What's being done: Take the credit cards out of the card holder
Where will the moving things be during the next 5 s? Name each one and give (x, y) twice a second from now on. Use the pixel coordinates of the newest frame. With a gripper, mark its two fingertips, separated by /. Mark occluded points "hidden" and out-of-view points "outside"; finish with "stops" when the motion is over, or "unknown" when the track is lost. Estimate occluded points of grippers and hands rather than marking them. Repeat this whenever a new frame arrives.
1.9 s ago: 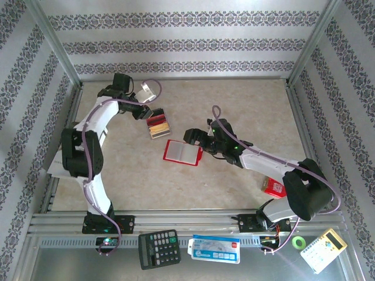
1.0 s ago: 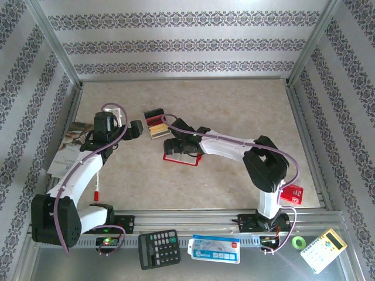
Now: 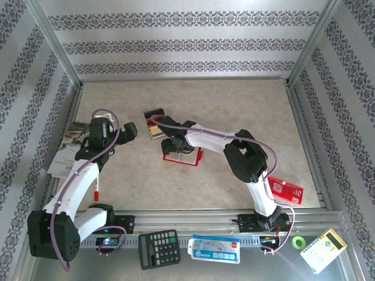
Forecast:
robot's left gripper: (113, 133)/(132, 127) (114, 134)/(133, 128) (121, 138)/(139, 132) (140, 142)/(150, 137) (165, 153)/(167, 151) (166, 154)/(167, 154) (166, 154)/(167, 153) (175, 149)/(178, 148) (180, 151)/(184, 150) (151, 147)/(160, 142) (139, 150)/(155, 143)
robot's right gripper: (168, 151)/(184, 148) (173, 152)/(183, 150) (173, 152)/(180, 150) (174, 152)/(179, 150) (174, 152)/(179, 150) (174, 151)/(180, 150) (190, 150)/(198, 149) (195, 136)/(204, 137) (196, 138)/(205, 140) (174, 144)/(187, 143) (170, 152)/(182, 150)

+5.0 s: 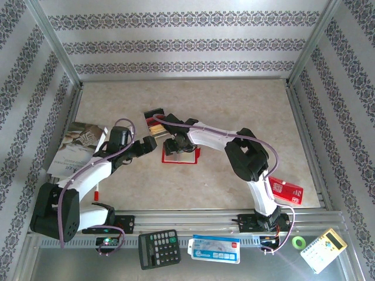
robot's left gripper: (139, 150)/(155, 143) (140, 150)/(156, 144) (152, 154)/(159, 151) (163, 155)/(168, 153) (168, 157)/(171, 155) (167, 156)/(171, 155) (179, 150)/(183, 149) (181, 152)/(184, 152) (162, 145)/(168, 144) (163, 150)/(165, 150) (164, 150)/(165, 150)
robot's right gripper: (170, 152)/(182, 150) (174, 153)/(184, 151) (178, 152)/(184, 151) (179, 151)/(184, 150) (179, 151)/(184, 150) (190, 143)/(196, 142) (195, 138)/(201, 138) (194, 138)/(200, 139) (183, 144)/(187, 145) (180, 146)/(182, 147) (178, 148)/(180, 149)

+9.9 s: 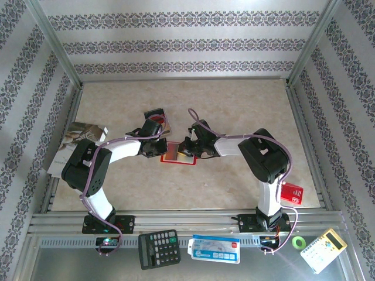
red credit card with black stripe: (172, 152) (175, 152) (175, 153) (175, 153) (178, 151) (185, 143) (181, 130) (180, 125) (179, 123) (172, 117) (164, 111)
robot's left gripper: (165, 151)/(165, 151) (167, 146)/(168, 146) (168, 153)/(169, 153) (168, 152)/(168, 152) (166, 152)/(167, 152) (164, 141)/(172, 139) (171, 139)/(178, 134) (173, 130)/(176, 127) (176, 127)/(176, 126) (171, 123)/(171, 123) (161, 114)/(161, 114)
robot's right gripper: (179, 151)/(179, 151) (182, 152)/(182, 152) (181, 151)/(183, 152) (180, 151)/(182, 152) (184, 151)/(184, 151) (190, 141)/(190, 141) (185, 129)/(185, 129) (186, 124)/(186, 124) (187, 124)/(187, 124) (187, 126)/(191, 133) (188, 128)/(196, 139)

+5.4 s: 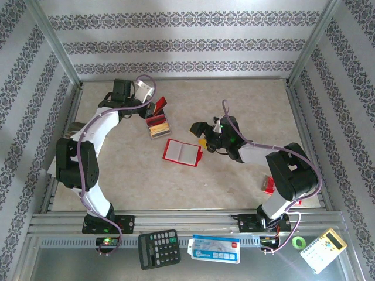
red credit card with black stripe: (158, 107) (156, 113) (156, 118) stops
robot's left gripper: (155, 107)/(155, 107) (152, 111)/(152, 111) (153, 117)/(153, 117) (151, 112)/(154, 118) (140, 92)/(151, 99) (121, 115)/(139, 113) (118, 126)/(137, 121) (119, 128)/(138, 123) (118, 131)/(137, 126) (117, 130)/(136, 125) (115, 128)/(133, 122)
robot's right gripper: (190, 130)/(199, 141) (190, 125)/(199, 136) (189, 123)/(198, 134) (189, 124)/(198, 135) (187, 129)/(201, 138) (166, 141)/(183, 140) (166, 151)/(182, 147) (169, 152)/(182, 148) (175, 151)/(182, 149) (177, 152)/(180, 150) (178, 136)/(195, 134)

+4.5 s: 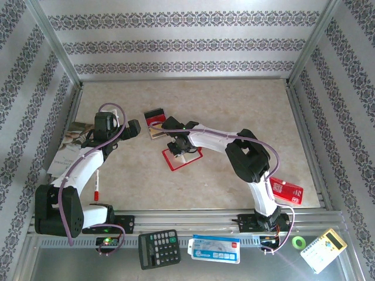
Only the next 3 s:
robot's left gripper: (117, 130)/(136, 125) (114, 127)/(133, 122) (92, 131)/(113, 123) (100, 138)/(121, 135) (110, 135)/(129, 135) (112, 129)/(131, 129) (113, 129)/(132, 130)
robot's right gripper: (177, 152)/(180, 150) (178, 136)/(196, 134) (233, 114)/(255, 119) (263, 139)/(284, 147) (248, 133)/(269, 135) (244, 129)/(264, 130) (245, 128)/(264, 129)

